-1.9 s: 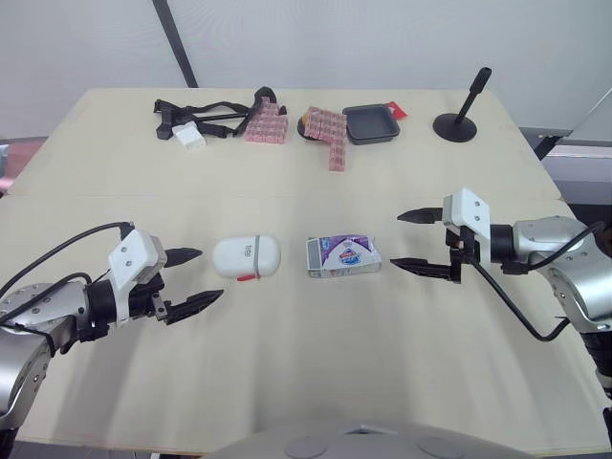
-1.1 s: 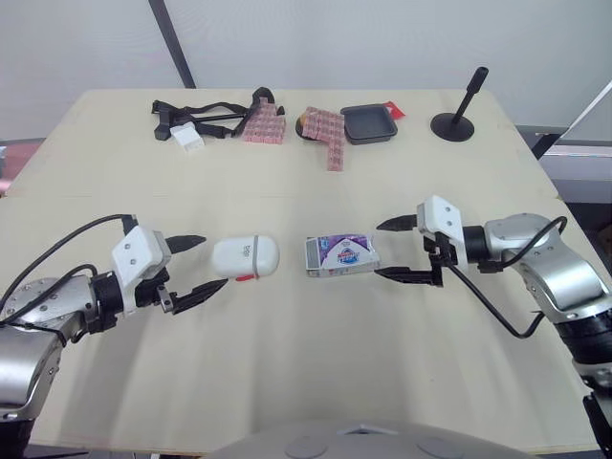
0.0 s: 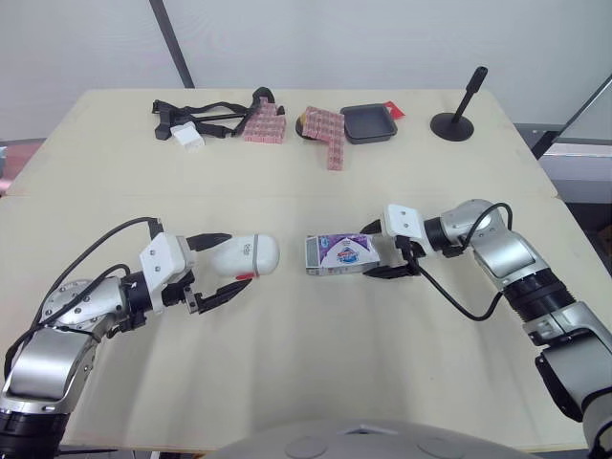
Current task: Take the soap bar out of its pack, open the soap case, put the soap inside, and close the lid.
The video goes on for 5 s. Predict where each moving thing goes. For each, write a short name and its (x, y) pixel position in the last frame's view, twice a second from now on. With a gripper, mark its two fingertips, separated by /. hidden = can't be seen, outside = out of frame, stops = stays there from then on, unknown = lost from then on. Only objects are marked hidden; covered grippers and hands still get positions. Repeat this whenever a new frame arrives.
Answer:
purple and white soap carton: (342, 255) (340, 251) (347, 245) (363, 247) (378, 250) (388, 251) (391, 251) (396, 251) (401, 250) (422, 244) (457, 229)
left gripper: (232, 236)/(252, 278) (232, 238)/(253, 281) (232, 239)/(252, 282) (234, 239)/(253, 283) (235, 240)/(253, 284) (237, 240)/(254, 284) (238, 239)/(254, 282) (237, 241)/(254, 284) (237, 243)/(254, 286) (240, 241)/(256, 285) (246, 238)/(260, 282)
right gripper: (359, 233)/(362, 273) (363, 232)/(361, 265) (372, 225)/(373, 256) (391, 225)/(391, 257) (410, 225)/(410, 257) (421, 224)/(421, 259) (421, 221)/(422, 265) (421, 225)/(421, 266) (422, 230)/(419, 267) (442, 231)/(438, 263) (473, 220)/(465, 250)

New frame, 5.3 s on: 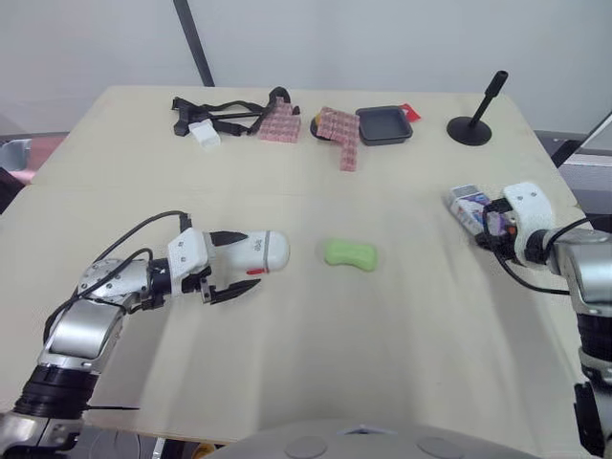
white soap case body with red tab: (247, 252) (244, 254) (241, 255) (241, 255) (241, 255) (243, 256) (245, 257) (245, 267) (253, 271) (271, 267) (280, 261)
white soap case lid: (278, 251) (275, 251) (273, 252) (273, 252) (273, 252) (275, 254) (278, 255) (279, 263) (288, 266) (303, 261) (312, 256)
left gripper: (249, 235)/(262, 279) (243, 230)/(257, 272) (237, 225)/(252, 265) (210, 222)/(227, 261) (219, 228)/(231, 267) (236, 234)/(241, 275) (244, 237)/(247, 278) (245, 246)/(248, 289) (254, 250)/(258, 295) (270, 245)/(275, 291) (278, 239)/(284, 285)
right gripper: (490, 205)/(475, 238) (455, 197)/(442, 239) (421, 189)/(408, 239) (350, 208)/(342, 255) (338, 206)/(330, 251) (342, 209)/(332, 252) (344, 215)/(332, 256) (335, 238)/(334, 257) (316, 256)/(325, 260) (304, 260)/(313, 263) (304, 262)/(311, 262)

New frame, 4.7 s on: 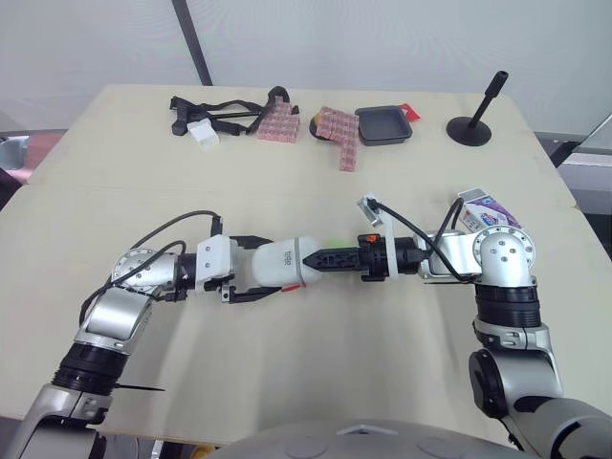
white soap case body with red tab: (278, 265) (281, 259) (277, 259) (272, 259) (265, 259) (268, 255) (269, 254) (265, 260) (259, 266) (260, 262) (267, 253)
white soap case lid: (310, 259) (313, 254) (322, 245) (334, 237) (369, 231) (431, 239) (435, 253) (432, 252) (426, 251) (422, 250) hidden
gray slotted soap tray: hidden hidden hidden (282, 258) (274, 258) (277, 254) (278, 254) (274, 259) (269, 264) (271, 262) (279, 255)
left gripper: (277, 242)/(282, 288) (279, 237)/(285, 283) (275, 237)/(281, 283) (269, 238)/(275, 282) (262, 239)/(268, 283) (265, 235)/(270, 278) (266, 234)/(272, 276) (262, 239)/(267, 282) (256, 244)/(261, 288) (257, 240)/(260, 284) (267, 234)/(266, 275)
right gripper: (302, 261)/(311, 263) (305, 262)/(312, 262) (314, 254)/(320, 255) (326, 246)/(332, 248) (360, 242)/(365, 245) (417, 249)/(422, 251) (418, 255)/(421, 260) (395, 222)/(390, 247) (373, 198)/(361, 241) (362, 221)/(351, 264) (359, 222)/(345, 263)

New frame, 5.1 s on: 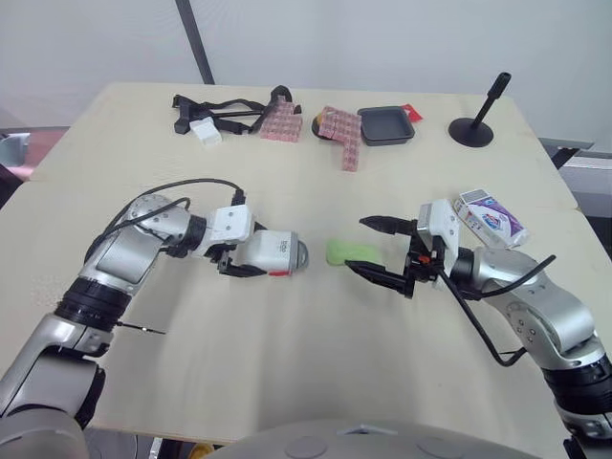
white soap case body with red tab: (269, 251) (265, 248) (244, 245) (232, 250) (226, 253) (222, 254) (220, 255) stops
gray slotted soap tray: (281, 253) (291, 253) (295, 252) (295, 252) (295, 252) (295, 252) (294, 252) stops
left gripper: (270, 232)/(268, 273) (264, 229)/(261, 268) (243, 225)/(240, 264) (231, 229)/(231, 270) (224, 234)/(226, 276) (218, 235)/(220, 279) (213, 231)/(215, 274) (208, 231)/(213, 275) (216, 227)/(227, 275) (223, 230)/(233, 278) (225, 234)/(235, 282)
right gripper: (359, 221)/(344, 262) (352, 224)/(339, 265) (350, 225)/(337, 268) (351, 227)/(339, 270) (352, 227)/(340, 272) (353, 227)/(341, 272) (352, 228)/(341, 273) (352, 227)/(342, 271) (348, 226)/(342, 269) (348, 231)/(342, 273) (343, 234)/(338, 270)

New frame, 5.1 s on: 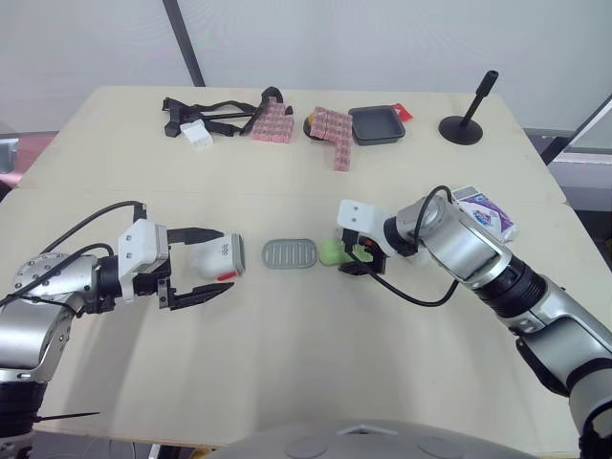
green soap bar: (346, 254) (345, 252) (345, 251) (343, 249) (332, 243) (316, 243) (296, 246) (279, 253) stops
left gripper: (225, 234)/(235, 283) (223, 233)/(234, 283) (220, 232)/(231, 281) (217, 232)/(227, 280) (208, 233)/(219, 280) (196, 234)/(207, 280) (182, 234)/(194, 280) (171, 233)/(185, 279) (185, 229)/(197, 275) (198, 225)/(209, 271) (188, 226)/(197, 270)
right gripper: (341, 234)/(338, 269) (341, 238)/(338, 264) (342, 238)/(338, 263) (340, 236)/(336, 261) (329, 231)/(326, 256) (314, 230)/(310, 255) (296, 233)/(292, 258) (279, 231)/(274, 265) (296, 219)/(290, 258) (312, 208)/(306, 252) (306, 217)/(300, 264)

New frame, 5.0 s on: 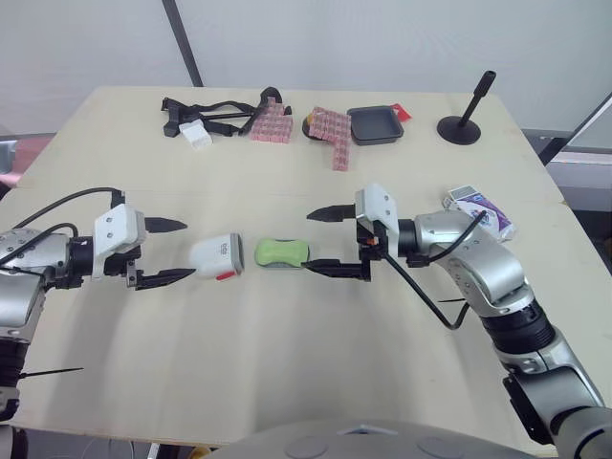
green soap bar: (282, 252) (283, 252) (285, 251) (284, 252) (284, 252) (283, 252) (283, 252) (283, 252) (298, 253) (323, 254) (347, 254)
white soap case body with red tab: (217, 256) (220, 254) (223, 257) (224, 252) (226, 246) (227, 241) (218, 245) (211, 247) (224, 249) (245, 253) (267, 257)
gray slotted soap tray: (282, 254) (283, 254) (285, 254) (284, 254) (284, 254) (283, 254) (283, 254) (283, 254) (298, 255) (322, 257) (346, 258)
left gripper: (188, 226)/(197, 270) (200, 225)/(206, 267) (212, 239)/(214, 280) (217, 234)/(220, 273) (221, 228)/(226, 266) (224, 223)/(230, 260) (213, 228)/(220, 264) (206, 230)/(212, 269) (220, 231)/(225, 271) (243, 234)/(246, 274) (266, 237)/(267, 277)
right gripper: (306, 217)/(300, 264) (302, 222)/(296, 265) (309, 224)/(303, 266) (308, 223)/(302, 265) (307, 222)/(300, 264) (307, 222)/(300, 264) (303, 227)/(297, 267) (298, 234)/(292, 274) (312, 238)/(307, 277) (336, 239)/(332, 275) (361, 240)/(357, 274)

